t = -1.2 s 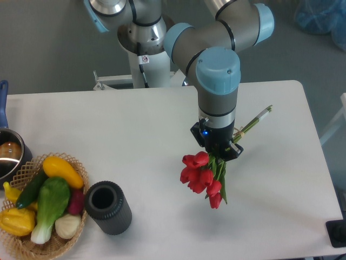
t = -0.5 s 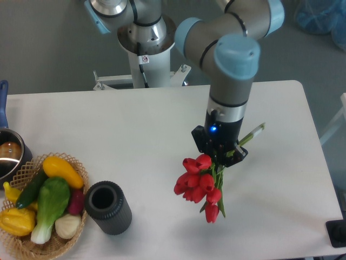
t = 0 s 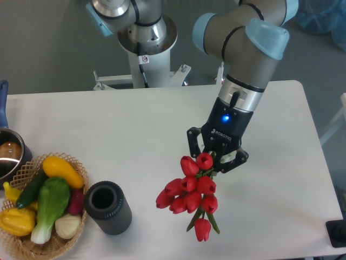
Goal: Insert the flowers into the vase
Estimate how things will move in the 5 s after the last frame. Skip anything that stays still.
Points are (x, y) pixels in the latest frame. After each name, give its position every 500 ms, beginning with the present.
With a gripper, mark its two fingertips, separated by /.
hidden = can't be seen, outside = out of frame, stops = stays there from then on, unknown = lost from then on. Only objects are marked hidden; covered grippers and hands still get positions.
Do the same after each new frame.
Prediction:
red tulip bouquet: (196, 190) (175, 192) (145, 180) (112, 163) (86, 161) (73, 161) (65, 164) (66, 173) (69, 182) (71, 189) (81, 195)
gripper: (200, 180)/(200, 180) (176, 192)/(176, 192) (161, 166)/(160, 166) (118, 158)/(118, 157) (91, 169)/(90, 168) (87, 164)/(86, 163) (75, 168)/(75, 167) (79, 175)/(78, 174) (80, 182)/(79, 180) (85, 191)/(82, 185) (97, 206)/(87, 187)

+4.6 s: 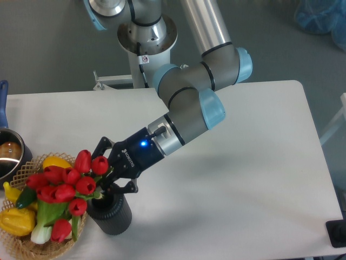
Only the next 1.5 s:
red tulip bouquet: (72, 191) (84, 196) (89, 196) (92, 197)
gripper: (86, 195)/(80, 184) (99, 207)/(88, 186) (129, 206)/(109, 175) (170, 198)/(146, 171)

